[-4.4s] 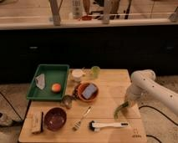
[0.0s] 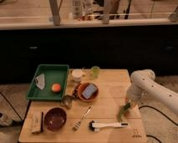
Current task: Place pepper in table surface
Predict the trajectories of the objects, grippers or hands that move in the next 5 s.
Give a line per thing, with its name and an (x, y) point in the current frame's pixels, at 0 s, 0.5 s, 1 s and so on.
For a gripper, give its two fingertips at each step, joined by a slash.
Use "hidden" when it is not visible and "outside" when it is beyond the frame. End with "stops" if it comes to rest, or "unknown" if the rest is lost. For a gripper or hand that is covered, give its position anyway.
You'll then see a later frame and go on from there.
robot's right gripper: (132, 111)/(123, 101) (134, 113)/(120, 99) (133, 113)/(118, 99) stops

